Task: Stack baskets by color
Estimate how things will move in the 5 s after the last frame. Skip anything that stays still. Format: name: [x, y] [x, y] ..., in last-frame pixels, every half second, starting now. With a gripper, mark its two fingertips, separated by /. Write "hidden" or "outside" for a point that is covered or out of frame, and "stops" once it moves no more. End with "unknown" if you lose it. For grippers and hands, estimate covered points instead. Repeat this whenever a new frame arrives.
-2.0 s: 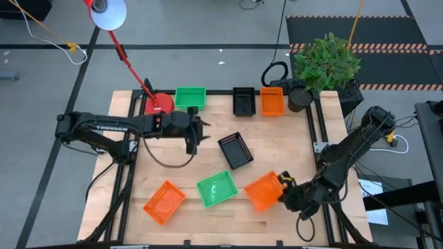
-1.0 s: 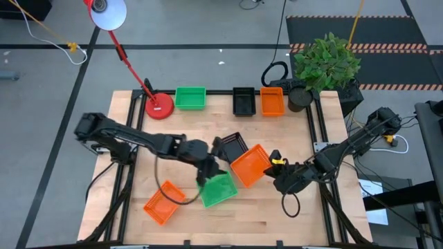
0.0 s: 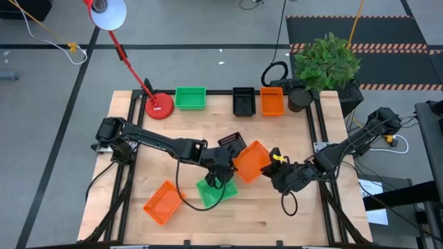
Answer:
orange plastic basket: [253, 161] [250, 147] [247, 133] [245, 123] [247, 123] [249, 124] [255, 117] [263, 106] [271, 94] [271, 95] [271, 98]
robot's left gripper: [237, 168]/[236, 169] [237, 144]/[237, 144] [237, 137]/[237, 137] [238, 139]/[238, 140] [240, 141]/[240, 142] [241, 139]/[240, 147] [211, 120]/[212, 127] stops
robot's right gripper: [261, 173]/[261, 170] [253, 156]/[256, 146] [243, 144]/[246, 137] [243, 141]/[243, 140] [243, 140]/[244, 139] [247, 141]/[247, 141] [258, 129]/[258, 129] [267, 111]/[267, 111] [274, 106]/[274, 106] stops

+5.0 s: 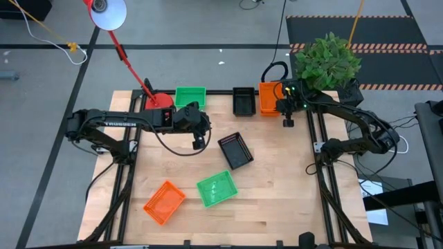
robot's left gripper: [210, 124]/[211, 128] [210, 124]/[211, 128] [210, 124]/[211, 128] [213, 126]/[213, 130] [214, 142]/[214, 146] [210, 172]/[210, 177] [216, 198]/[216, 203] [221, 196]/[221, 207] [217, 197]/[218, 199] stops
robot's right gripper: [273, 109]/[273, 108] [274, 109]/[274, 109] [274, 111]/[275, 106] [272, 109]/[274, 103] [266, 137]/[266, 131] [264, 164]/[263, 157] [262, 174]/[261, 167] stops

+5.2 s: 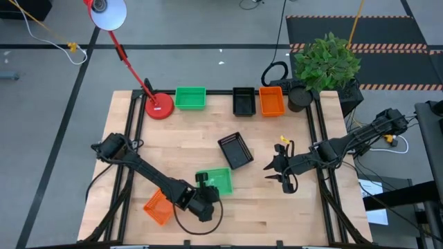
green plastic basket: [214, 182] [206, 175] [203, 158] [199, 137] [194, 115] [194, 101] [192, 95] stops
robot's left gripper: [215, 194]/[215, 195] [205, 187]/[205, 187] [201, 172]/[201, 172] [198, 149]/[198, 149] [192, 128]/[192, 128] [191, 110]/[191, 110] [192, 104]/[192, 104] [189, 100]/[189, 100] stops

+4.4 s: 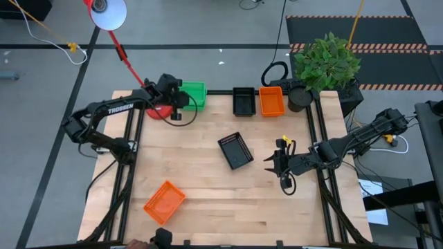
robot's left gripper: [188, 101]/[188, 102] [188, 99]/[188, 100] [187, 93]/[188, 99] [201, 106]/[202, 113] [208, 119]/[208, 126] stops
robot's right gripper: [265, 168]/[264, 161] [264, 168]/[263, 161] [264, 168]/[263, 161] [254, 161]/[255, 154] [243, 170]/[241, 163] [243, 166]/[242, 163] [242, 166]/[241, 162] [244, 165]/[243, 161] [245, 163]/[244, 162] stops

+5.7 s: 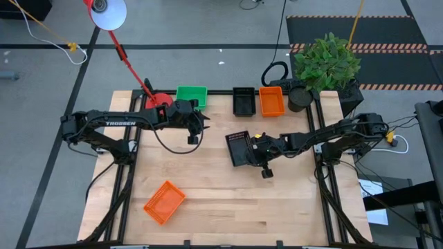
black plastic basket: [240, 148] [241, 139] [241, 128] [243, 106] [245, 96] [244, 97] [244, 98] stops
robot's left gripper: [209, 120]/[209, 127] [209, 120]/[209, 127] [209, 120]/[209, 127] [209, 120]/[209, 127] [209, 120]/[209, 127] [209, 120]/[209, 127] [209, 120]/[209, 127] [209, 120]/[209, 127] [209, 121]/[209, 128] [206, 140]/[205, 146] [188, 180]/[185, 187]
robot's right gripper: [246, 163]/[246, 163] [246, 158]/[246, 158] [247, 142]/[247, 142] [249, 120]/[249, 119] [249, 108]/[249, 107] [246, 107]/[246, 107] [245, 108]/[245, 107] [246, 107]/[246, 106] [245, 110]/[246, 106] [249, 137]/[249, 131] [251, 164]/[251, 158]

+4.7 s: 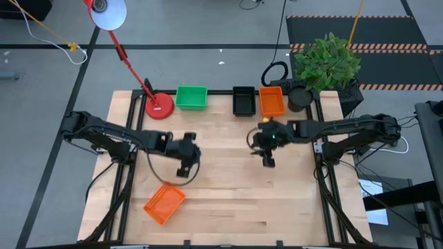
orange plastic basket: [164, 202] [164, 202] [166, 199] [171, 193] [176, 187] [187, 178] [202, 167] [212, 162] [217, 161] stops
robot's left gripper: [201, 154]/[200, 161] [176, 193]/[173, 200] [156, 211]/[153, 219] [154, 211]/[150, 218] [162, 208]/[162, 208] [180, 190]/[180, 190] [197, 176]/[197, 176] [208, 173]/[208, 173] [211, 173]/[211, 173] [212, 173]/[212, 174] [214, 172]/[214, 179]
robot's right gripper: [250, 152]/[250, 147] [247, 173]/[247, 167] [253, 188]/[253, 181] [251, 186]/[251, 180] [248, 182]/[248, 175] [233, 181]/[233, 174] [214, 188]/[214, 181] [214, 179]/[216, 171] [218, 176]/[220, 167] [219, 174]/[219, 173] [226, 173]/[226, 173]

